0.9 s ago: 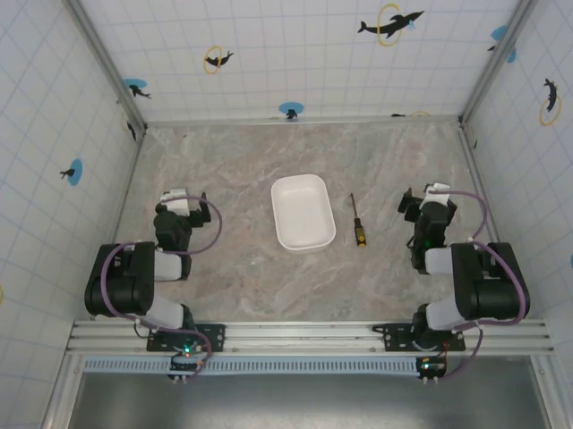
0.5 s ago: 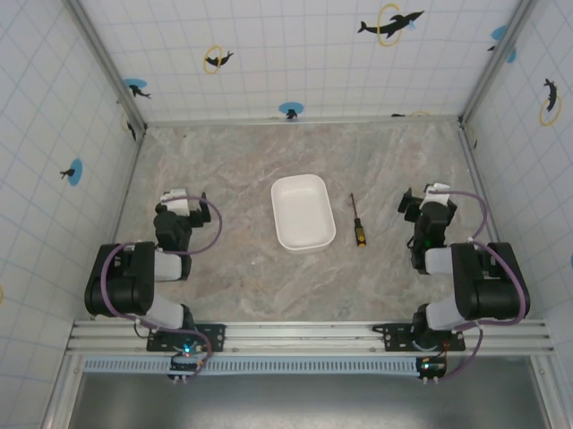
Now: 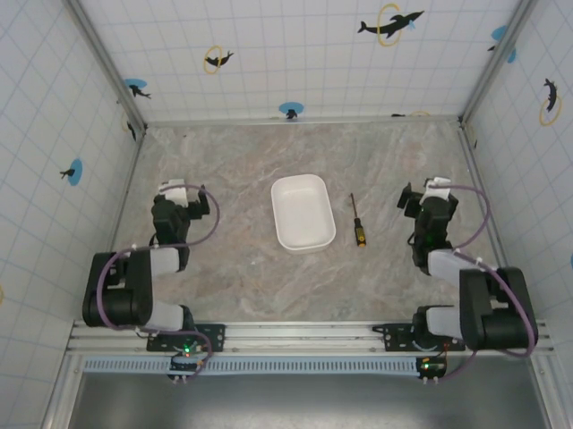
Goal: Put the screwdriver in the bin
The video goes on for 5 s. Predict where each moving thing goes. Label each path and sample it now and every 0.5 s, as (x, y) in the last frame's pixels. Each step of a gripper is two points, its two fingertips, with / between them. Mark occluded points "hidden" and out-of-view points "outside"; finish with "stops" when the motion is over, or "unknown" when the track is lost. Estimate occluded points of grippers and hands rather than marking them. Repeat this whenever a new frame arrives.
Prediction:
black and yellow screwdriver: (357, 222) (357, 222) (357, 222) (357, 222) (357, 221) (365, 204) (345, 176) (318, 187) (309, 208) (308, 213) (308, 215)
robot's left gripper: (172, 189)/(203, 187) (199, 182)/(225, 180) (222, 206)/(242, 203) (225, 219)/(246, 213) stops
robot's right gripper: (410, 184)/(443, 191) (369, 195)/(399, 197) (352, 231)/(375, 231) (351, 232)/(368, 232) (354, 232)/(363, 231) (357, 229)/(364, 229) (342, 167)/(350, 168) (311, 207)/(319, 207) (307, 220)/(315, 219) (306, 224)/(314, 224) (306, 227)/(314, 227)

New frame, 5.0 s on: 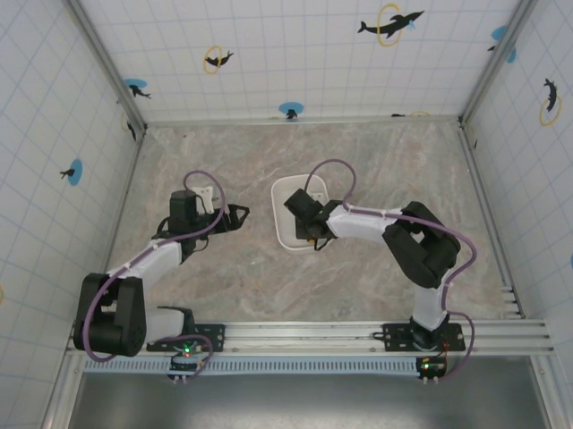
robot's left gripper: (226, 215)/(248, 211) (226, 215)/(248, 211) (222, 210)/(245, 206) (186, 178)/(218, 179) (179, 185)/(211, 186) (173, 182)/(206, 182) (174, 195)/(205, 194) stops
robot's right gripper: (306, 227)/(314, 227) (302, 224)/(312, 223) (306, 217)/(320, 214) (384, 186)/(400, 185) (415, 187)/(430, 190) (414, 193)/(429, 196) (414, 192)/(430, 195) (411, 191)/(435, 196) stops

